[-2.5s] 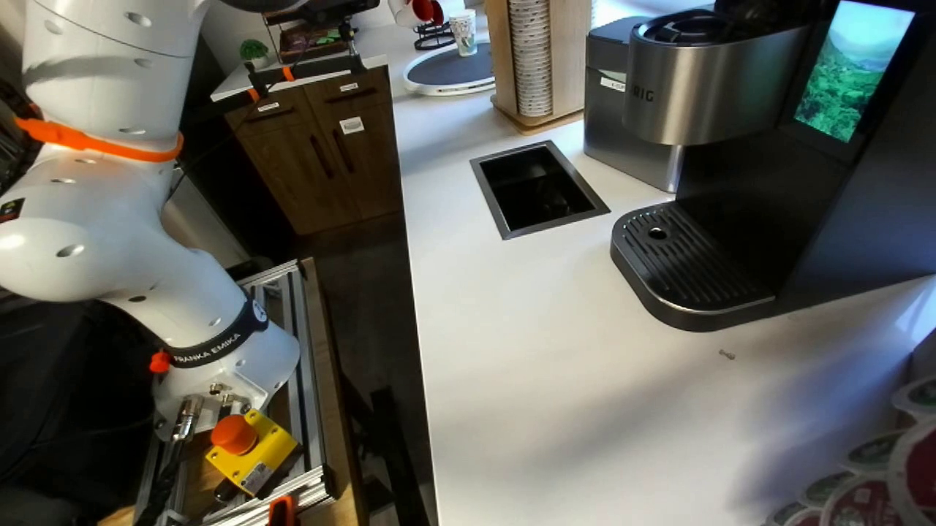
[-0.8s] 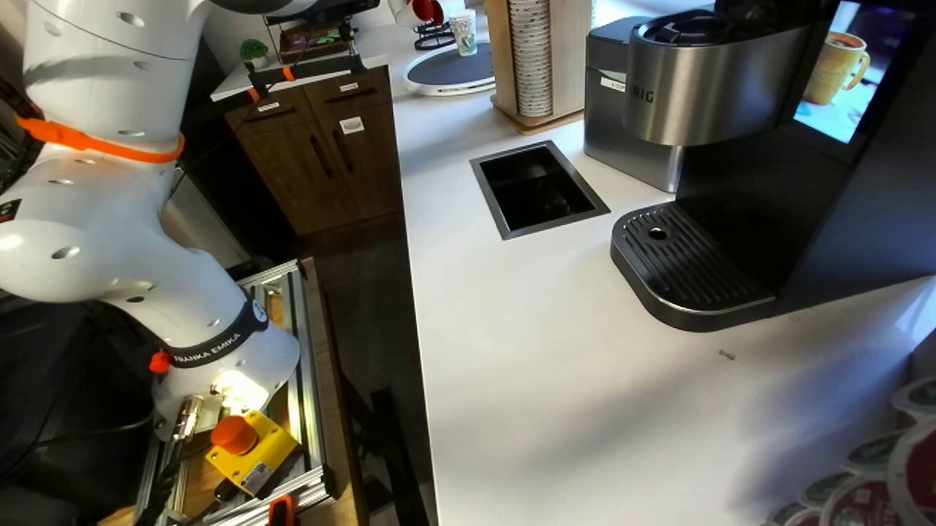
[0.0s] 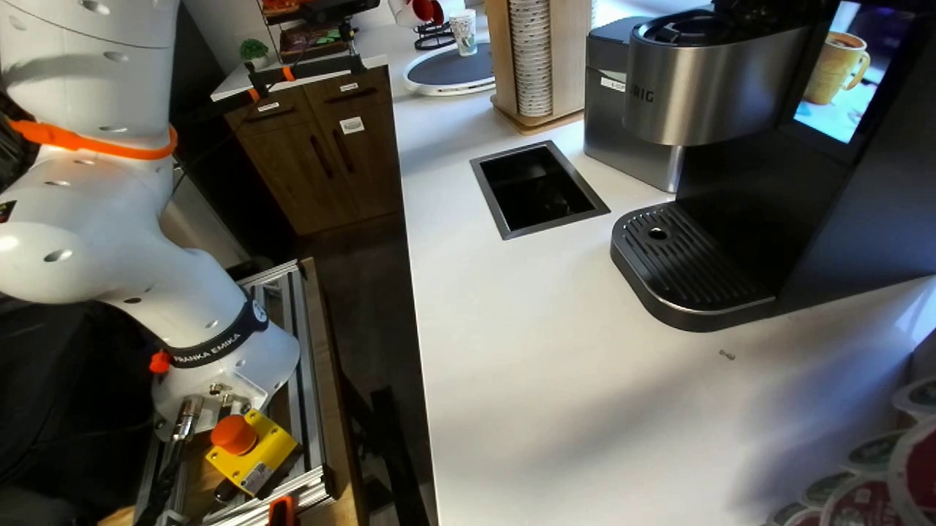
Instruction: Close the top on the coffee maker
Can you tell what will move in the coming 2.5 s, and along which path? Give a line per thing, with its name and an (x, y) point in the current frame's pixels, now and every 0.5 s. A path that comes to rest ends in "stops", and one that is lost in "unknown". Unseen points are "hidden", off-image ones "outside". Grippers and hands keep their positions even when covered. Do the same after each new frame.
black and silver coffee maker lid: hidden (731, 3) (723, 8) (720, 12) stops

